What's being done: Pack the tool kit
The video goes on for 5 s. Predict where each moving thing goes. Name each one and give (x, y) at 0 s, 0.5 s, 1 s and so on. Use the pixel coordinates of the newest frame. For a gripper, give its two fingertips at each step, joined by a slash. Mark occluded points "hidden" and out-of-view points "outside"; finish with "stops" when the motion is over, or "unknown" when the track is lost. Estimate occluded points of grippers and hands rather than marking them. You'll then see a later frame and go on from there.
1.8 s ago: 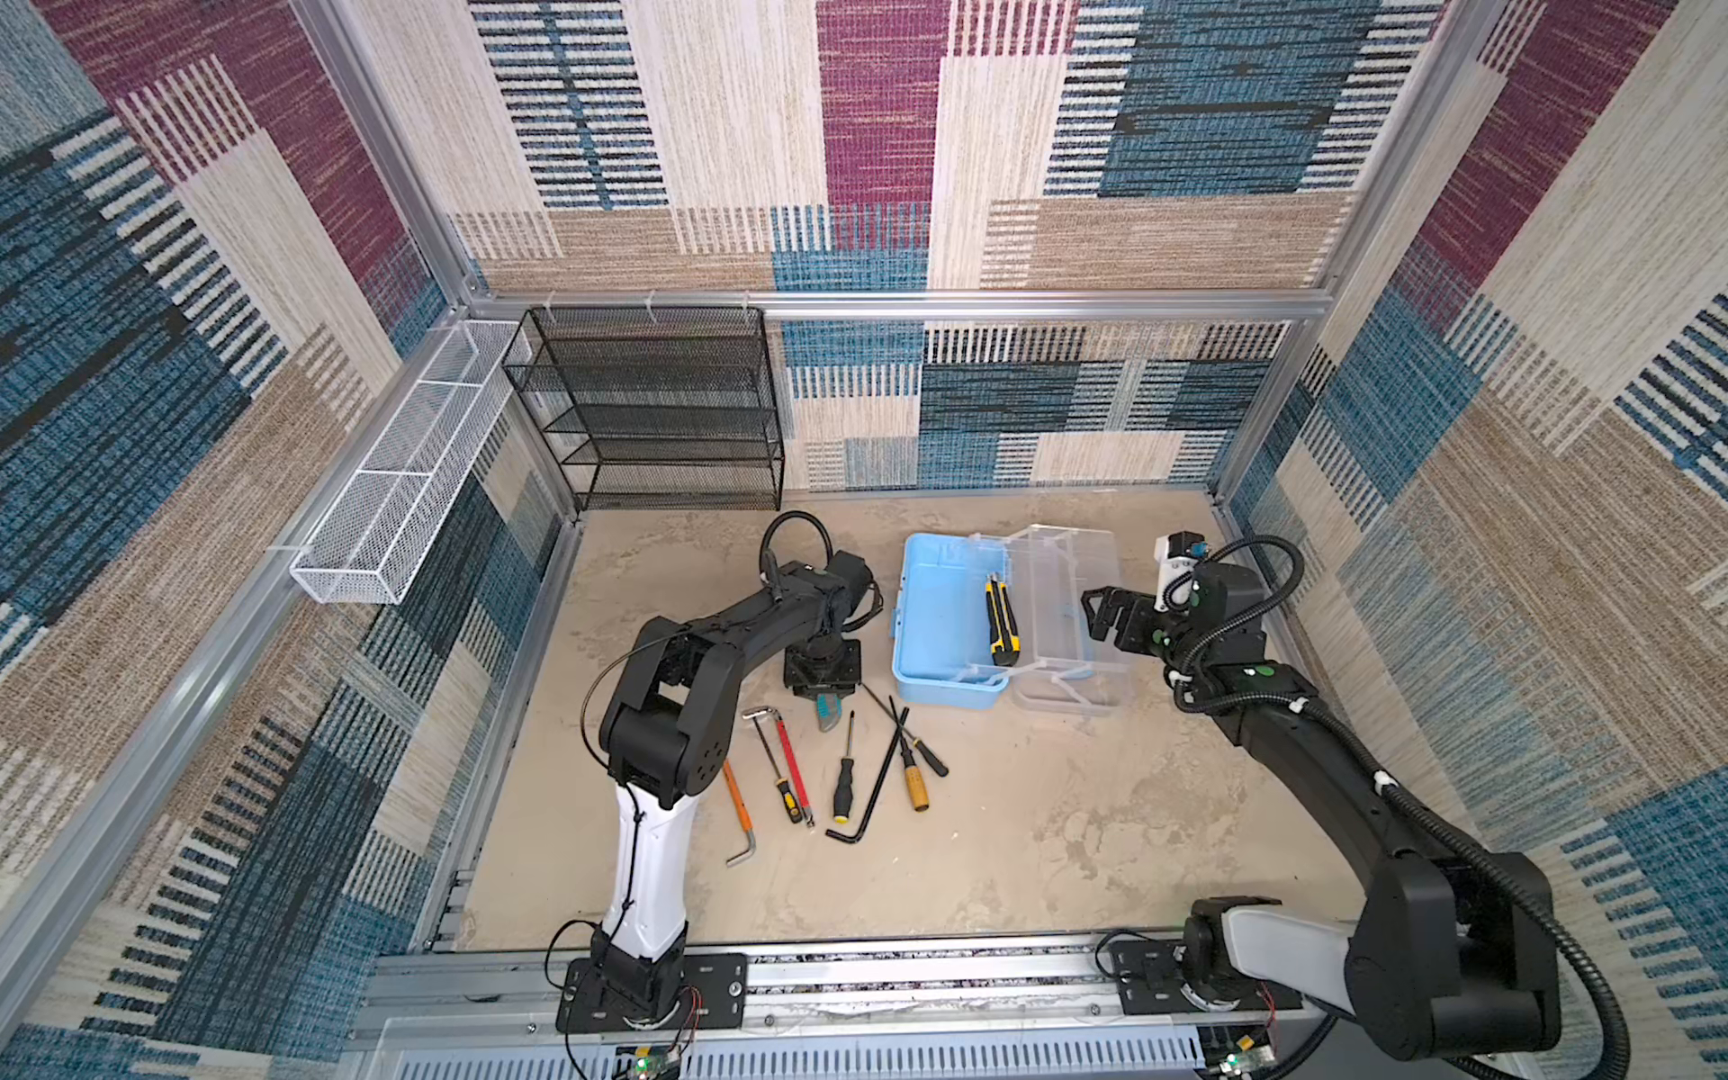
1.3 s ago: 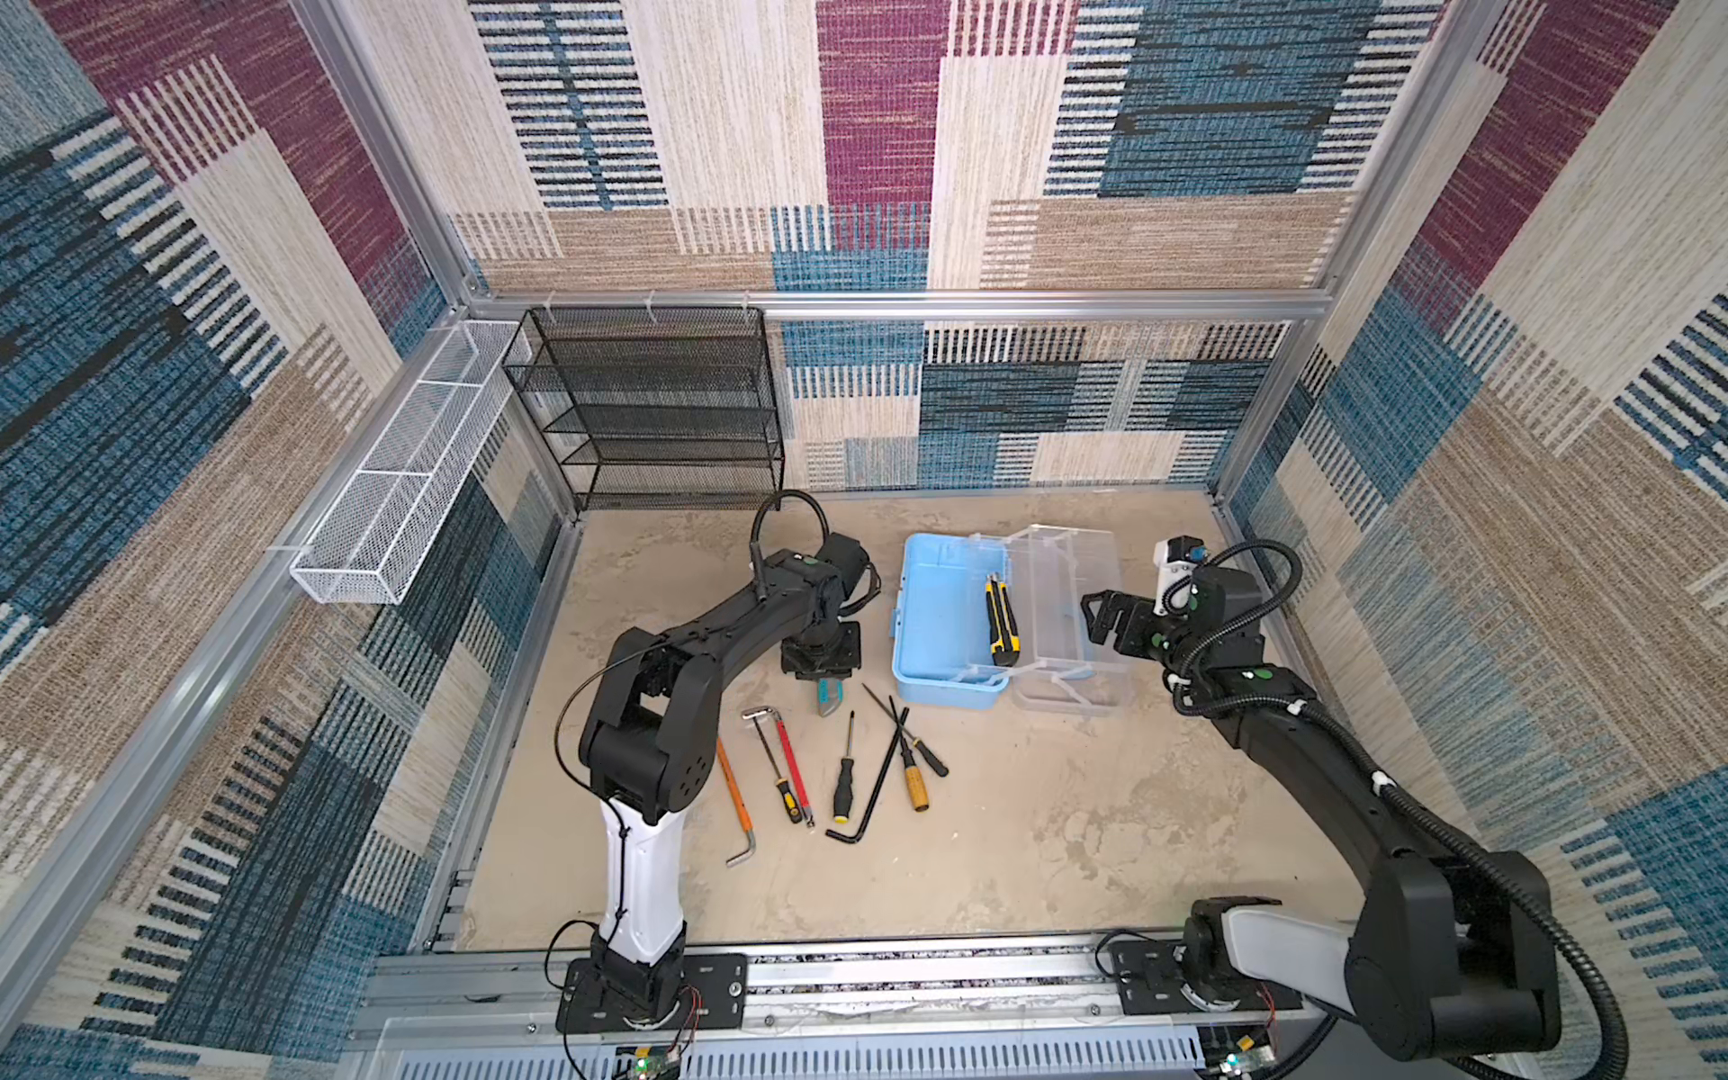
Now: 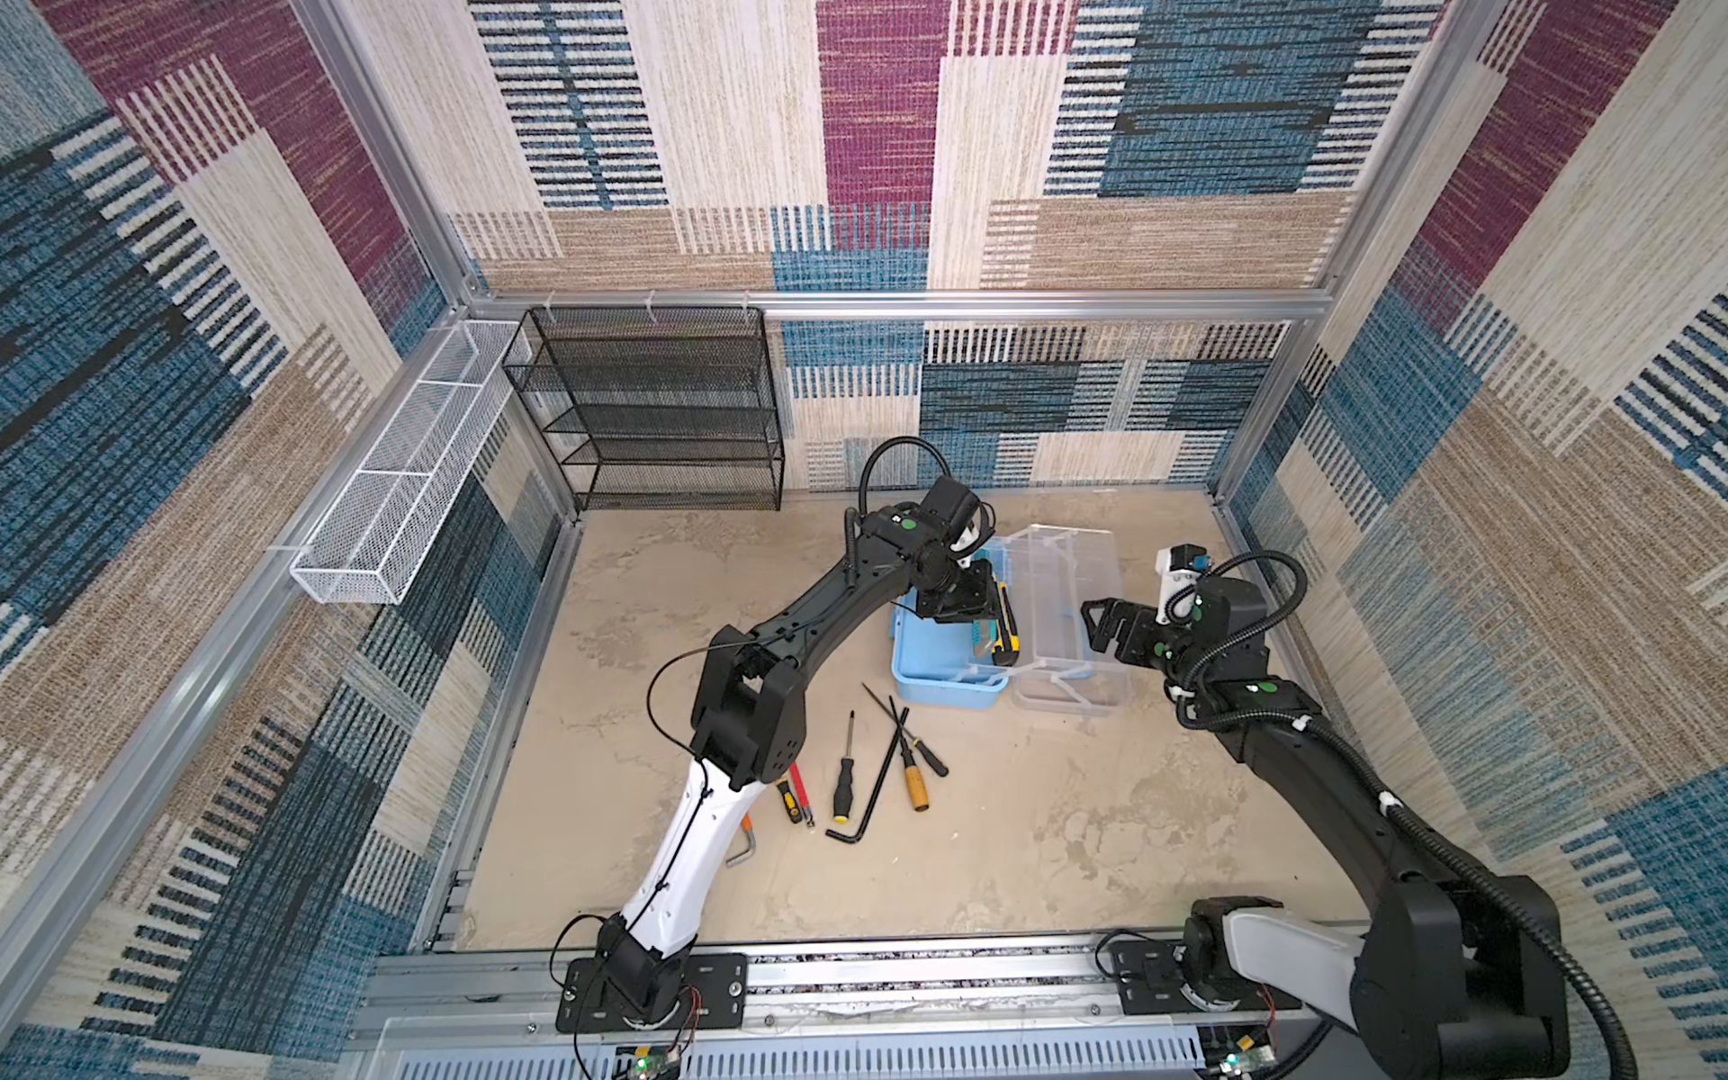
orange-handled screwdriver: (907, 764) (907, 764) (907, 764) (907, 764) (907, 764) (907, 764) (907, 764) (907, 764) (907, 764) (912, 748) (923, 707)
robot's left gripper: (978, 618)/(998, 615) (969, 614)/(1004, 609) (959, 609)/(998, 603) (917, 619)/(966, 614) (865, 641)/(918, 633) (816, 704)/(871, 695) (797, 757)/(851, 748) (788, 778)/(840, 768) stops
robot's right gripper: (1085, 606)/(1143, 619) (1086, 603)/(1144, 617) (1086, 601)/(1144, 614) (1079, 600)/(1129, 610) (1051, 605)/(1096, 611) (973, 676)/(1016, 678) (918, 774)/(963, 770) (900, 786)/(936, 781) (908, 794)/(937, 788) (921, 775)/(937, 772) (923, 734)/(937, 730)

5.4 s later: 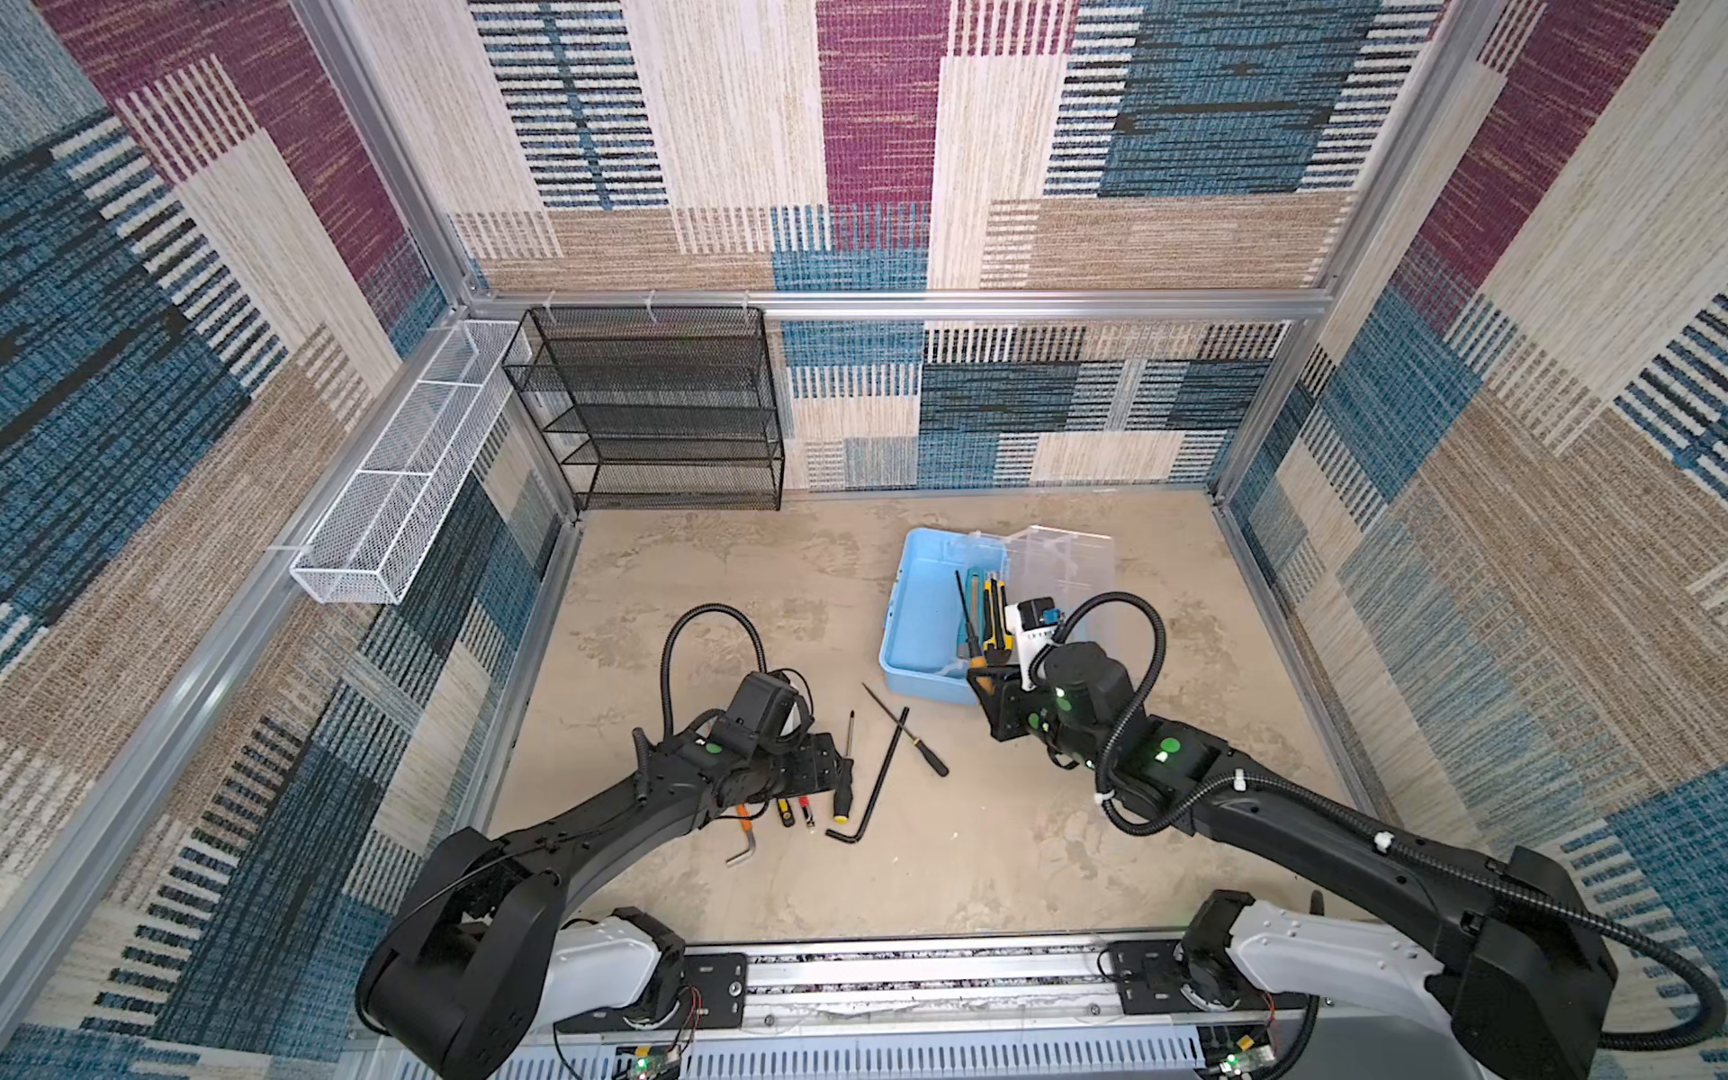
orange-handled screwdriver: (975, 648) (1048, 602) (1048, 607) stops
robot's left gripper: (791, 775)/(841, 765) (797, 779)/(847, 773) (805, 781)/(854, 777) (806, 779)/(856, 775) (808, 778)/(854, 777) (819, 779)/(862, 780) (825, 779)/(863, 782) (832, 783)/(860, 785) (844, 775)/(848, 775) stops
robot's right gripper: (968, 675)/(982, 672) (1039, 622)/(1053, 623) (1038, 626)/(1052, 629) (1032, 621)/(1048, 625) (1030, 625)/(1051, 630) (1033, 623)/(1057, 628) (1042, 616)/(1080, 623) (1044, 623)/(1090, 630) (1066, 622)/(1123, 633) (1074, 621)/(1128, 632) (1047, 608)/(1086, 616)

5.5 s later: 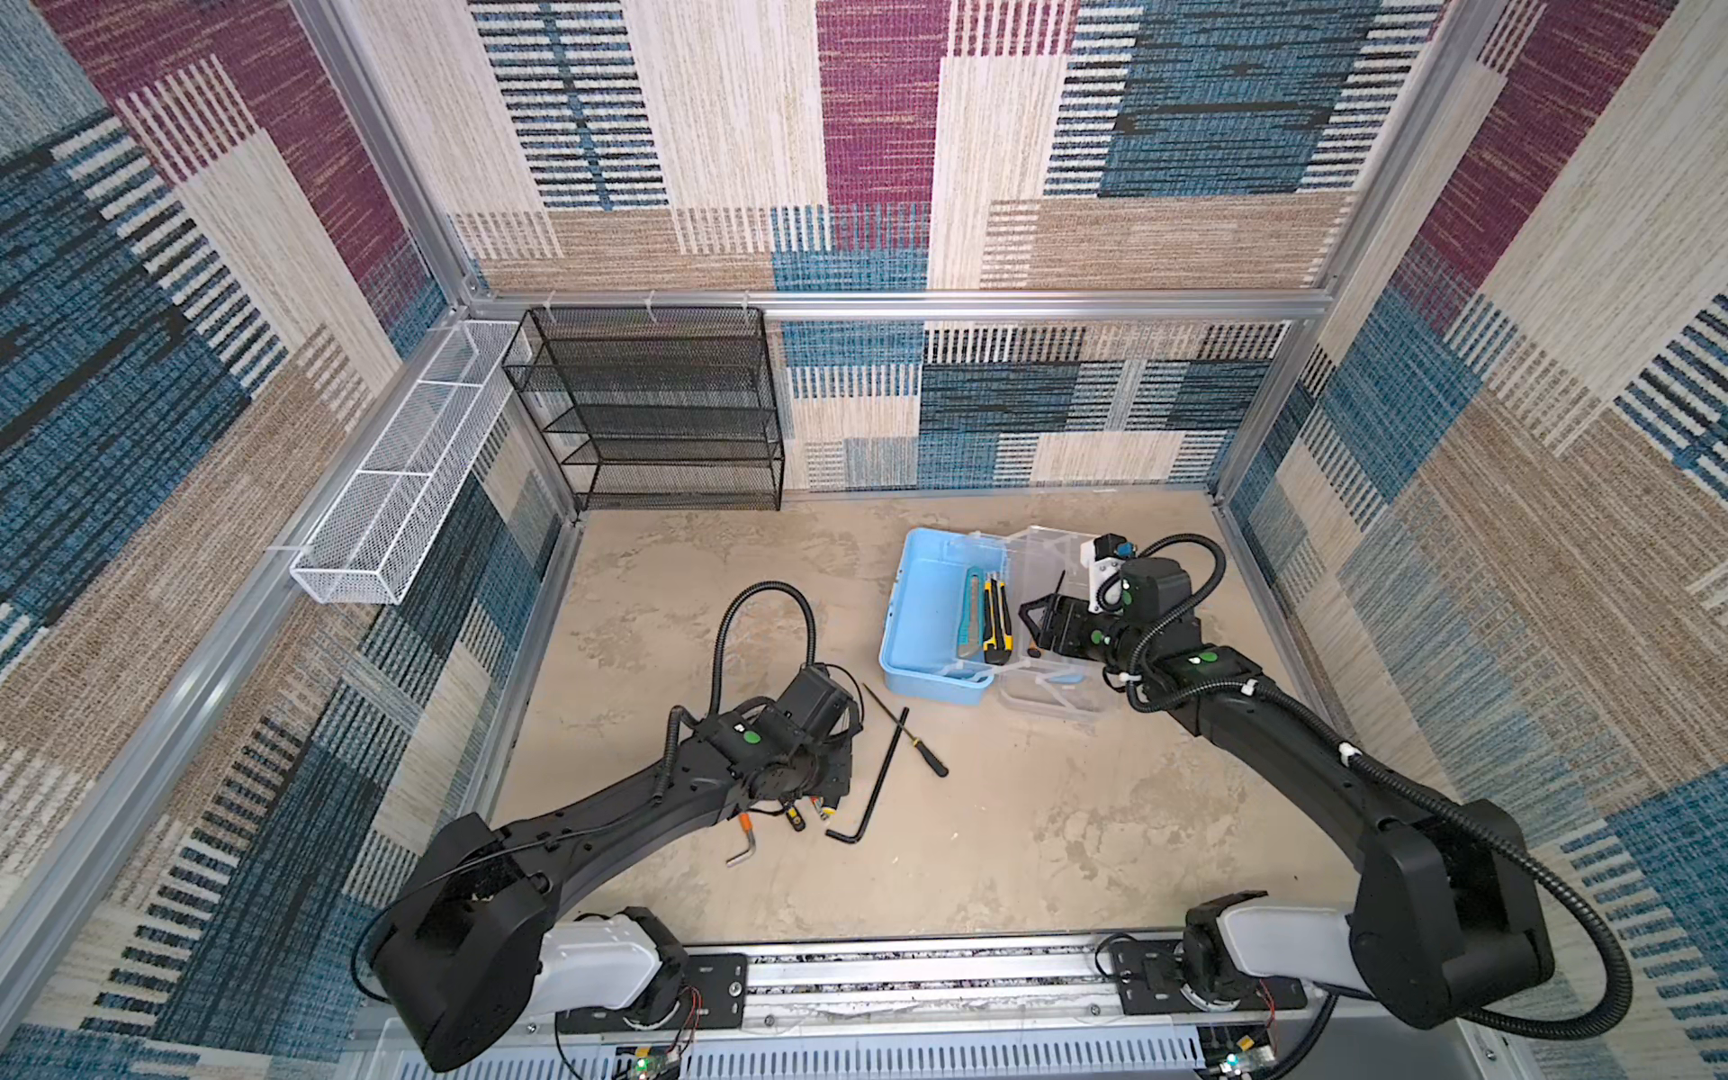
thick black screwdriver with yellow cap: (837, 772) (834, 771) (833, 764) (846, 743) (898, 689) (985, 624) (1048, 610) stops
robot's left gripper: (832, 767)/(835, 767) (827, 772)/(830, 772) (824, 770)/(827, 770) (836, 747)/(839, 748) (895, 691)/(897, 691) (987, 632)/(990, 632) (1042, 612)/(1044, 612) (1046, 613)/(1055, 611) (1029, 612)/(1068, 603) (972, 629)/(1030, 626) (915, 639)/(979, 639)
robot's right gripper: (1021, 609)/(1059, 617) (1011, 613)/(1051, 623) (1001, 620)/(1041, 629) (1012, 611)/(1055, 620) (1056, 622)/(1106, 634) (1092, 650)/(1142, 669) (1096, 666)/(1144, 688) (1092, 673)/(1138, 695) (1092, 674)/(1139, 694) (1069, 691)/(1103, 696) (1007, 726)/(1037, 719)

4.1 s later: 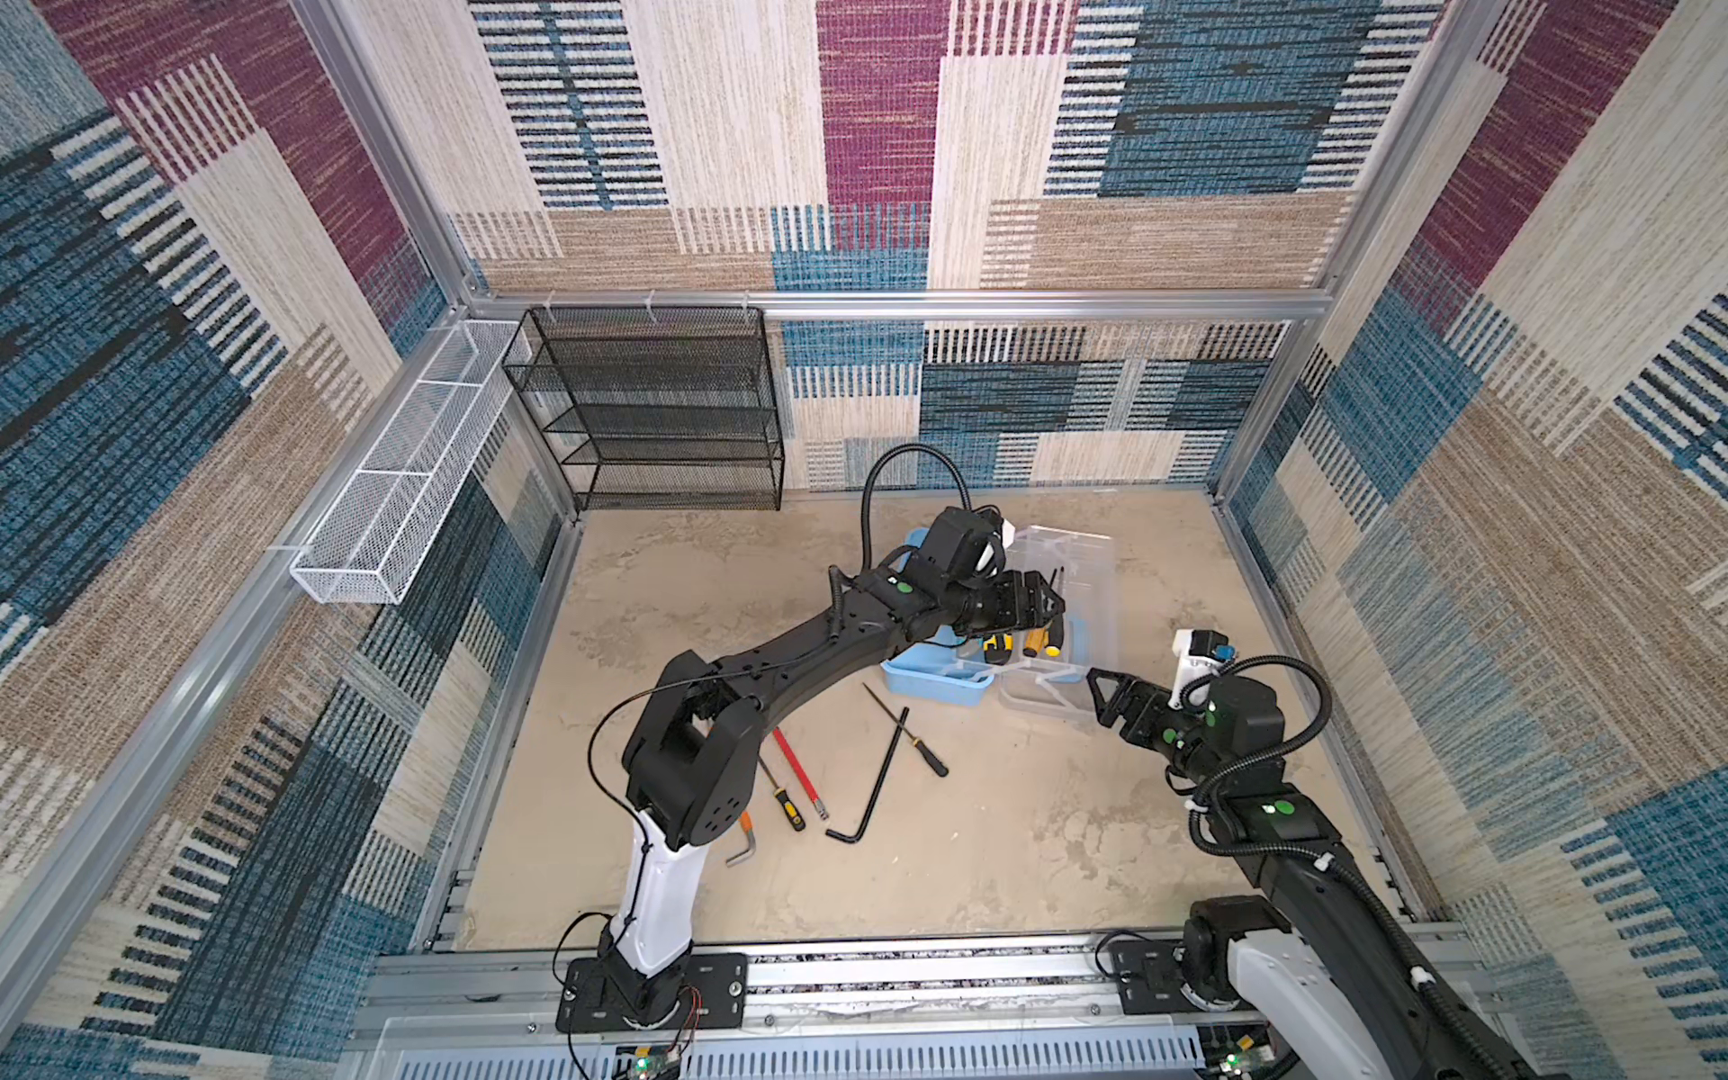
slim black-handled screwdriver: (913, 737) (913, 737) (913, 737) (913, 737) (912, 737) (908, 737) (904, 737) (921, 721) (1007, 670) (1041, 644) (1075, 618)
robot's left gripper: (1020, 615)/(1065, 607) (958, 632)/(1019, 631) (902, 640)/(967, 640) (842, 660)/(908, 655) (785, 700)/(851, 690) (765, 723)/(830, 710) (754, 732)/(821, 720) (750, 740)/(817, 729) stops
robot's right gripper: (1090, 674)/(1137, 690) (1054, 697)/(1087, 698) (994, 736)/(1024, 727) (923, 771)/(954, 751) (915, 771)/(942, 752) (916, 763)/(927, 755) (915, 764)/(924, 758) (926, 742)/(935, 736) (1003, 682)/(1013, 678) (1079, 645)/(1088, 645) (1088, 634)/(1097, 636)

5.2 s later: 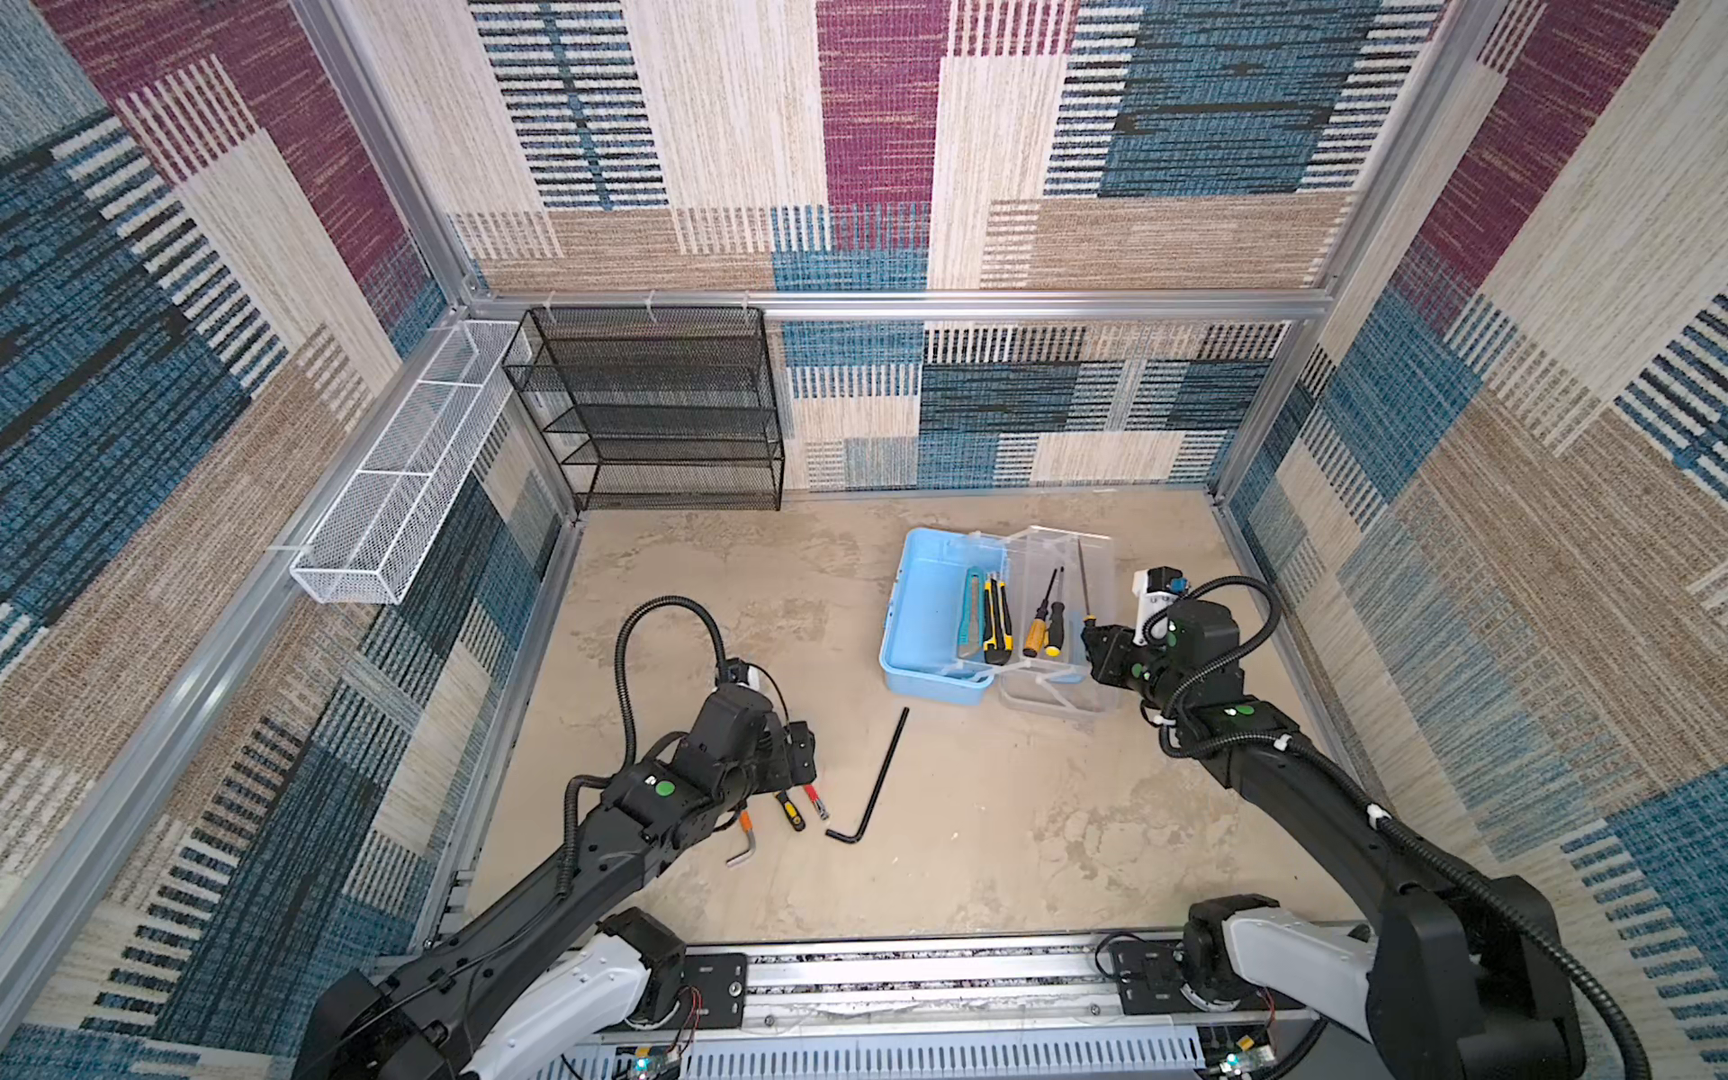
robot's left gripper: (745, 750)/(812, 740) (742, 756)/(809, 746) (731, 776)/(799, 765) (748, 801)/(797, 794) (753, 808)/(798, 803) (761, 807)/(800, 803) (766, 806)/(797, 804) (772, 806)/(786, 804) (772, 810)/(782, 809) (770, 809)/(780, 807) (774, 792)/(785, 790)
robot's right gripper: (1083, 632)/(1093, 634) (1077, 630)/(1095, 636) (1076, 627)/(1122, 637) (1080, 633)/(1132, 643) (1088, 636)/(1143, 648) (1089, 636)/(1146, 648) stops

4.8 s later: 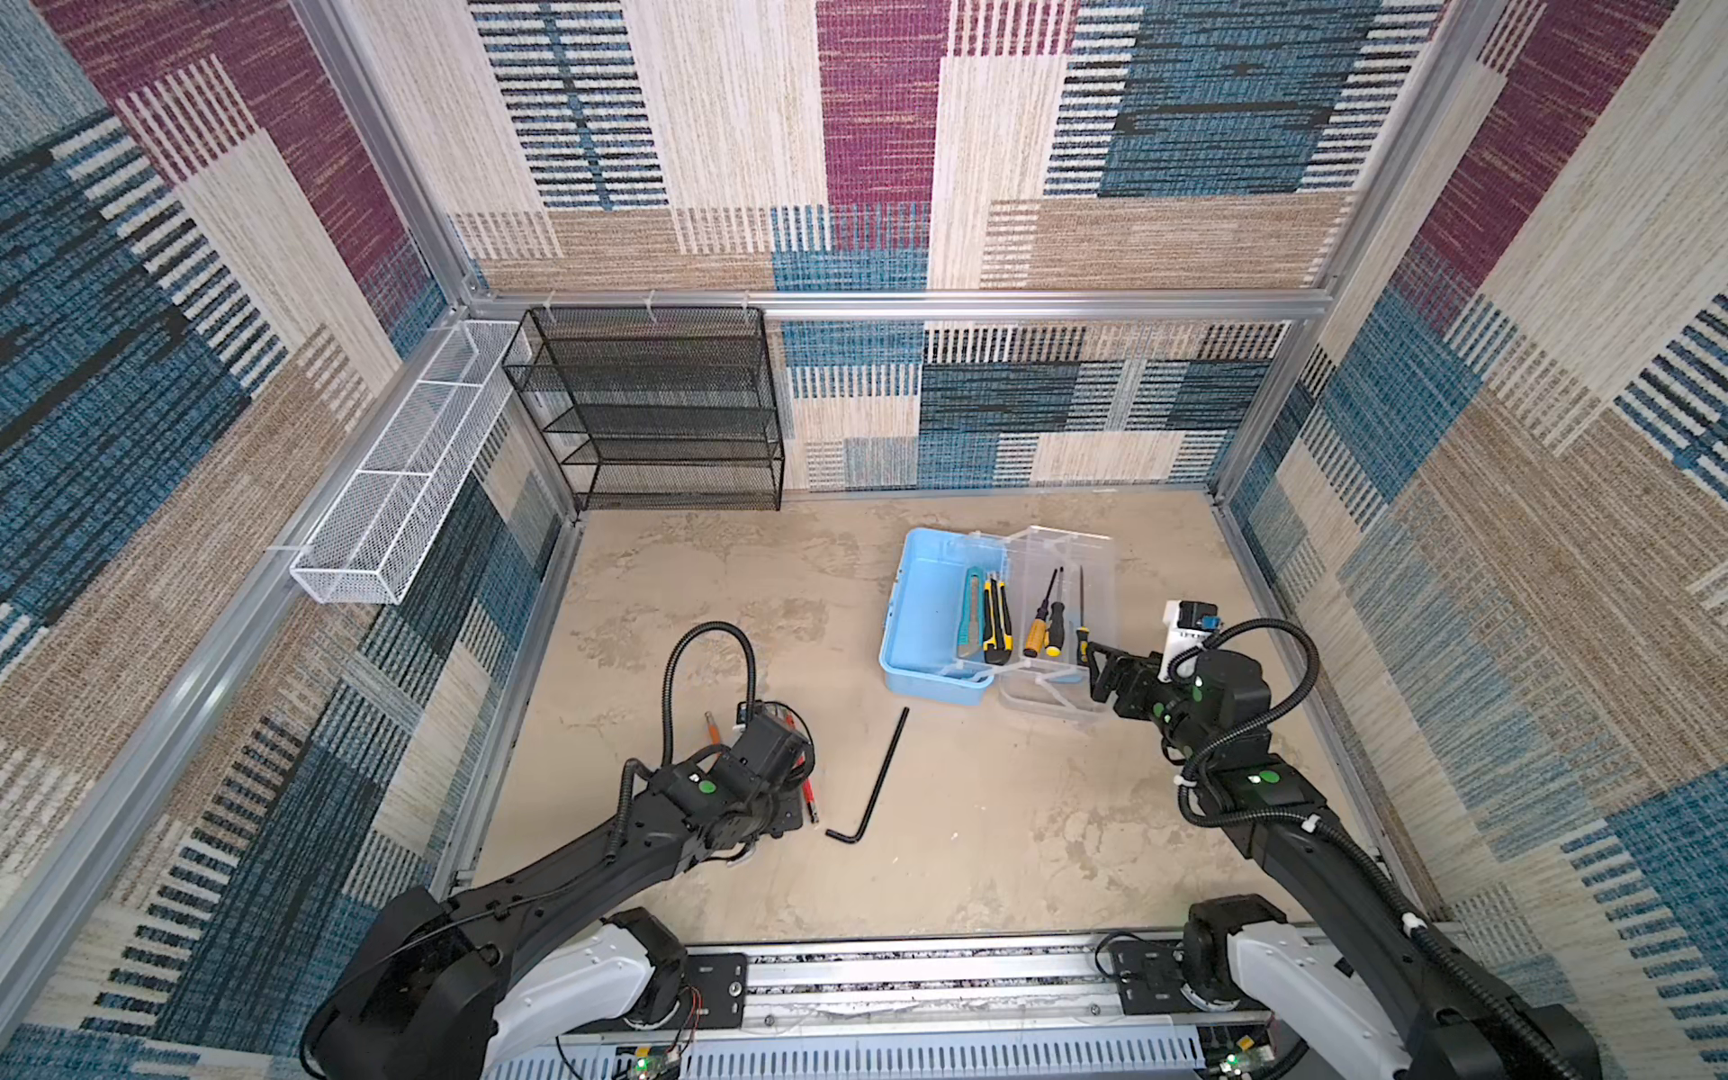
slim black and yellow screwdriver: (775, 791) (791, 756) (834, 713) (921, 634) (1028, 591) (1082, 599) (1095, 614) stops
robot's left gripper: (772, 800)/(782, 799) (783, 769)/(793, 768) (826, 734)/(836, 734) (916, 656)/(926, 657) (1027, 601)/(1036, 602) (1088, 613)/(1097, 613) (1100, 620)/(1109, 619) (1091, 625)/(1116, 618) (1064, 615)/(1108, 609) (985, 632)/(1045, 633) (886, 662)/(947, 660)
robot's right gripper: (1089, 646)/(1148, 656) (1107, 640)/(1165, 652) (1109, 639)/(1165, 653) (1109, 645)/(1163, 660) (1124, 646)/(1173, 664) (1134, 647)/(1182, 668) (1136, 650)/(1184, 671) (1137, 653)/(1186, 675) (1140, 645)/(1183, 661) (1115, 653)/(1149, 666) (1063, 671)/(1095, 681)

